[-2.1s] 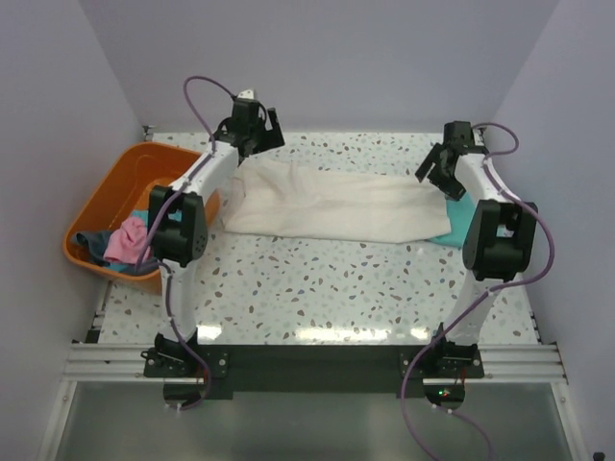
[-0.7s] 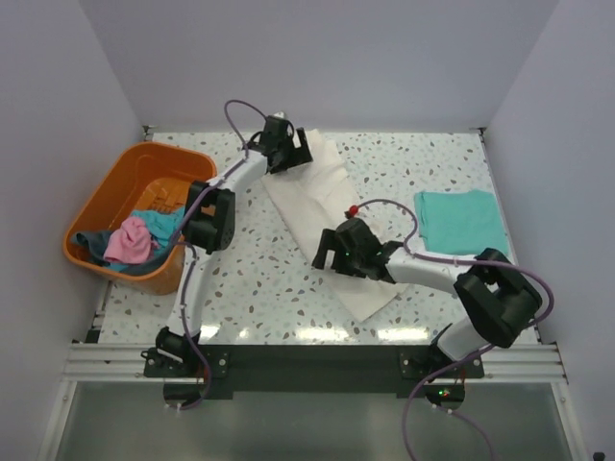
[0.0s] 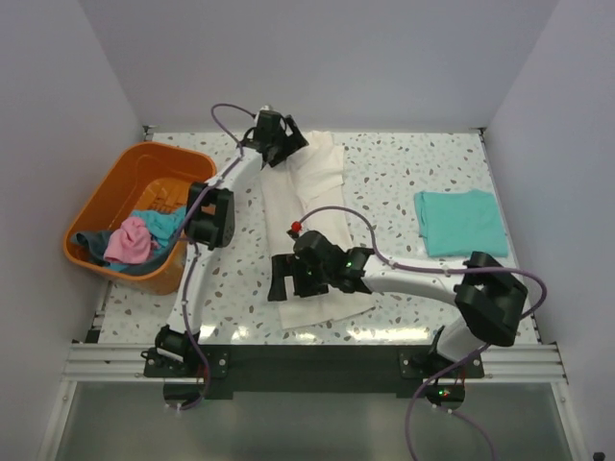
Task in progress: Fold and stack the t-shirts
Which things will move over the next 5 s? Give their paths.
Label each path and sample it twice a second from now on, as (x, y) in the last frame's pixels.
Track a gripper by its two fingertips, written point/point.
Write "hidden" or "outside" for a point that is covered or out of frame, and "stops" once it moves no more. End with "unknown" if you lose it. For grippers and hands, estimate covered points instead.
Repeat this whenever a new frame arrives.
white t-shirt: (310, 229) (307, 226) (307, 226) (307, 226) (307, 226) (308, 228) (311, 233) (307, 210) (307, 201) stops
robot's left gripper: (284, 158)/(306, 144) (284, 154)/(304, 139) (284, 194)/(313, 191) (261, 313)/(289, 311) (277, 319)/(283, 318) (280, 322)/(280, 322) (287, 322)/(287, 322) (287, 256)/(287, 256) (272, 221)/(272, 221) (268, 213)/(269, 213) (252, 216)/(281, 205)
robot's right gripper: (269, 298)/(298, 293) (289, 283)/(319, 277) (343, 276)/(375, 278) (352, 298)/(382, 302) (354, 297)/(368, 300) (364, 304)/(365, 304) (364, 309)/(365, 310) (352, 245)/(353, 245) (346, 207)/(347, 208) (340, 202)/(342, 203) (327, 196)/(357, 202)

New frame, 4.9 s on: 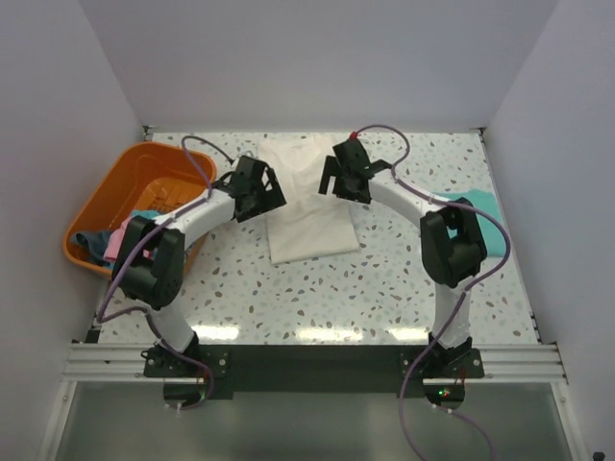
white t-shirt: (307, 199) (307, 199) (307, 199) (307, 203) (310, 231) (318, 248) (320, 242) (317, 234) (315, 226) stops
robot's left gripper: (254, 215)/(282, 203) (254, 260)/(282, 251) (273, 264)/(282, 260) (281, 261)/(281, 261) (285, 302)/(285, 302) (294, 319)/(294, 319) (289, 257)/(289, 257) (274, 217)/(274, 217) (270, 206)/(270, 206) (249, 209)/(277, 197) (237, 235)/(266, 225)
robot's right gripper: (325, 192)/(355, 198) (342, 235)/(372, 242) (346, 242)/(363, 247) (352, 248)/(354, 249) (366, 280)/(367, 280) (383, 298)/(384, 298) (377, 235)/(377, 235) (356, 187)/(357, 187) (344, 181)/(344, 181) (322, 178)/(350, 181) (332, 203)/(359, 196)

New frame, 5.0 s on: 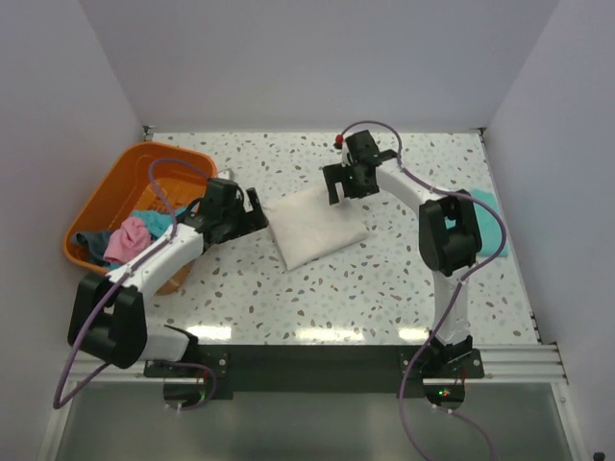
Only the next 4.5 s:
white t-shirt: (315, 226) (315, 226) (316, 225) (364, 226) (423, 222) (457, 218) (468, 220) stops
robot's left gripper: (238, 232)/(267, 222) (228, 251)/(257, 241) (220, 257)/(250, 247) (213, 259)/(244, 248) (215, 260)/(247, 251) (217, 259)/(248, 250) (217, 261)/(248, 252) (216, 261)/(248, 252) (207, 237)/(239, 224) unknown
robot's right gripper: (332, 202)/(359, 196) (333, 215)/(357, 210) (342, 217)/(343, 217) (396, 209)/(397, 209) (454, 200)/(455, 199) (482, 181)/(482, 181) (498, 207)/(525, 205) (467, 201)/(503, 207) (409, 222)/(441, 230) unknown

